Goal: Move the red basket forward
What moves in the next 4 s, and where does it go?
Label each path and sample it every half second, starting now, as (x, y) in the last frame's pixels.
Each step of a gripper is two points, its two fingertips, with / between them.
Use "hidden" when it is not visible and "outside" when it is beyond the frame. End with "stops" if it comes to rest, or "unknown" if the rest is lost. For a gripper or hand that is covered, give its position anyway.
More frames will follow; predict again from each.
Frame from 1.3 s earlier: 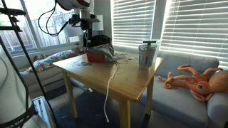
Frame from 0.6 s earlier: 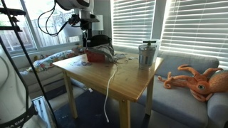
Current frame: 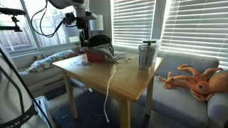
red basket: (99, 56) (99, 56) (99, 55) (101, 54) (104, 53) (107, 52) (108, 51) stops
black and grey bag: (101, 46) (101, 46) (101, 46) (104, 46) (107, 45) (110, 44) stops
gripper: (86, 46)/(83, 47) (89, 51)/(85, 51) (92, 54)/(85, 53) (96, 54)/(89, 52) (101, 53)/(94, 51) (104, 52)/(97, 49) (106, 50)/(99, 48) (102, 54)/(95, 51) (94, 46)/(87, 45)

